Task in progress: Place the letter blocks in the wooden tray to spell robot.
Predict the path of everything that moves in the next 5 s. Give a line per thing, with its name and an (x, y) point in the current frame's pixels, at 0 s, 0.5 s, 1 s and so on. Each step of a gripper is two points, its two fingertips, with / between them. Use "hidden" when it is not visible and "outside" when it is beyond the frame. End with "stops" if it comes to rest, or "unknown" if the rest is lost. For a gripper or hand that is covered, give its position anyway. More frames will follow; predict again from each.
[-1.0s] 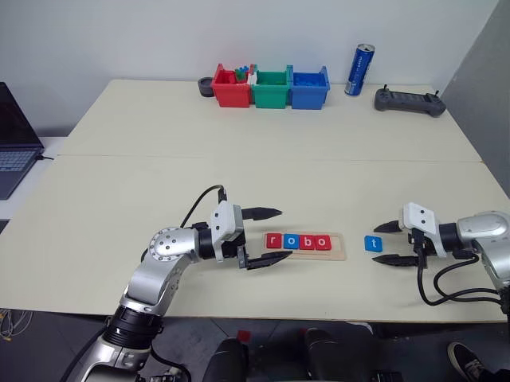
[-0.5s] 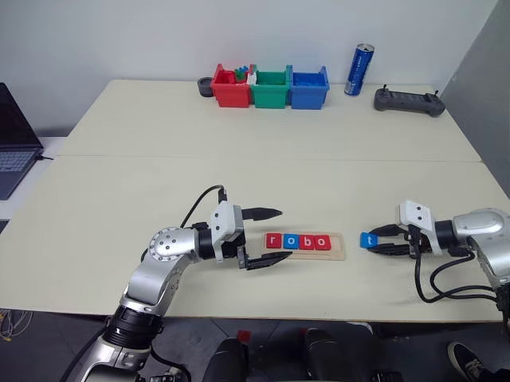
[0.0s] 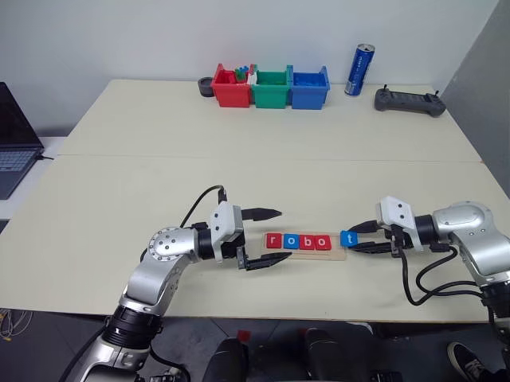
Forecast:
blue letter t block: (349, 239) (345, 240) (341, 240) (339, 240) (335, 238) (339, 240) stops
right gripper: (347, 231)/(348, 247) (343, 231)/(344, 248) (339, 231)/(341, 247) (338, 231)/(339, 247) (332, 230)/(335, 247) (337, 232)/(339, 249) (338, 233)/(340, 250) (339, 227)/(341, 252) (347, 224)/(349, 249) (354, 234)/(354, 241) (347, 240)/(347, 242)

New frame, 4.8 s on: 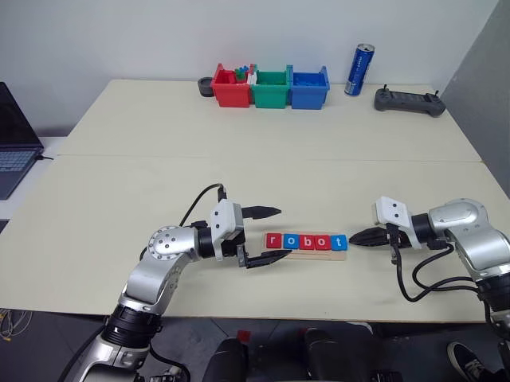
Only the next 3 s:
left gripper: (281, 211)/(292, 251) (280, 213)/(291, 252) (280, 213)/(291, 252) (280, 212)/(291, 252) (280, 212)/(290, 251) (278, 212)/(289, 251) (271, 217)/(282, 255)
right gripper: (349, 240)/(349, 242) (344, 240)/(344, 242) (341, 240)/(341, 243) (341, 240)/(341, 243) (341, 240)/(341, 243) (340, 240)/(340, 244) (343, 232)/(344, 261)

